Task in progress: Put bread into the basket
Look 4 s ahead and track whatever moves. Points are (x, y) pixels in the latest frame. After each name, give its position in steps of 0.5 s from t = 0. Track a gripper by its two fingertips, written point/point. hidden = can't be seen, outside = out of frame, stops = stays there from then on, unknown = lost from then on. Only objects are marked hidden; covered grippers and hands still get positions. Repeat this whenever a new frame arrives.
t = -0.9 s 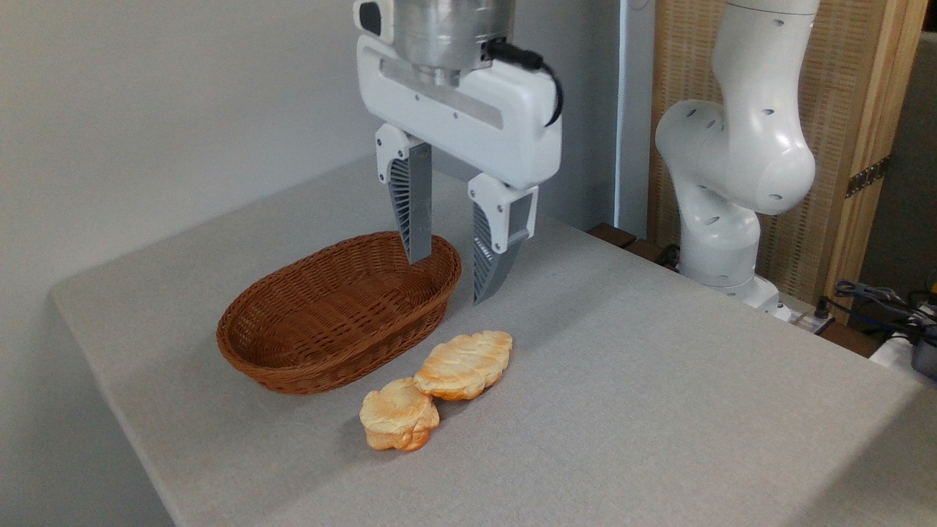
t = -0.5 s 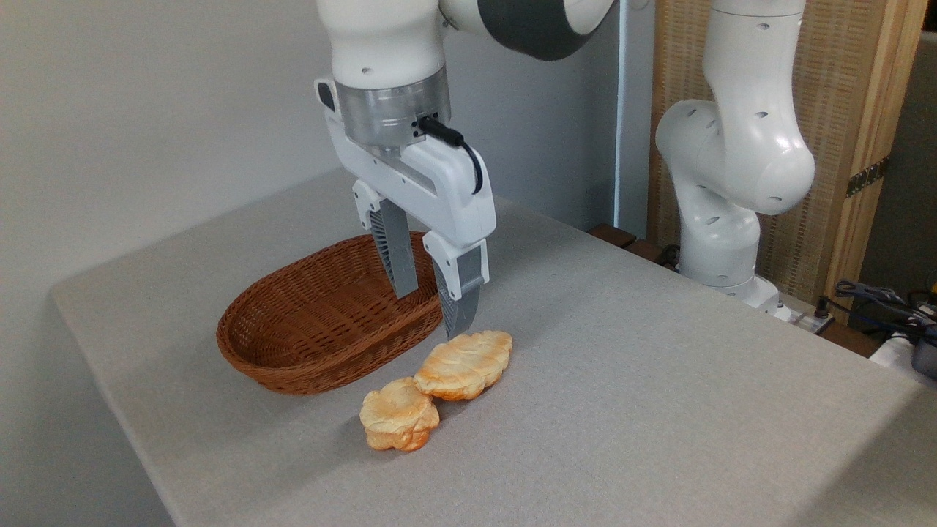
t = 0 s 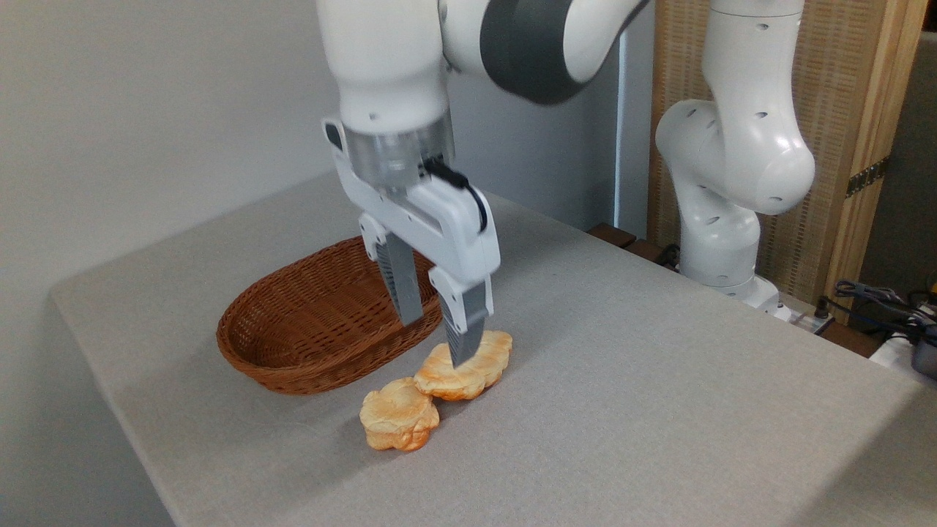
long oval bread: (464, 365) (464, 365) (464, 365) (462, 365) (462, 365) (460, 364) (446, 348) (410, 310) (365, 264)
robot gripper: (410, 324)/(458, 366) (423, 338)/(470, 383) (426, 342)/(470, 386) (432, 353)/(472, 393) (436, 359)/(475, 396) (437, 358)/(469, 389) (427, 340)/(452, 364) (393, 301)/(415, 323) (349, 255)/(367, 276)

